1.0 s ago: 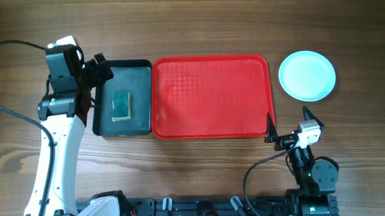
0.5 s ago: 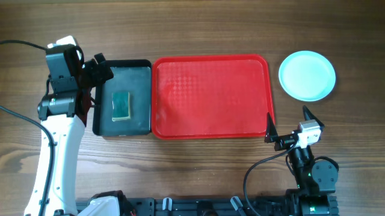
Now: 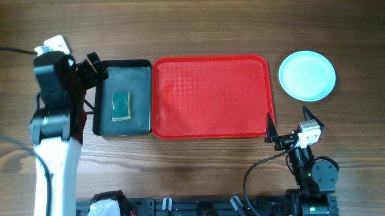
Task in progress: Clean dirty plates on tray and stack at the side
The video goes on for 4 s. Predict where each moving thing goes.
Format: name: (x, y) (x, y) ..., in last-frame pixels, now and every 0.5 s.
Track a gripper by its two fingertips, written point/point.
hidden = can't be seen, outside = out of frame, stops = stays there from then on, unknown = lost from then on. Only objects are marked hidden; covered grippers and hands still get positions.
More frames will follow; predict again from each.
robot's left gripper: (61, 68)/(95, 55) (59, 103)/(99, 94) (81, 128)/(116, 122) (87, 109)/(117, 105) (100, 116)/(130, 113) (102, 114)/(135, 115) stops

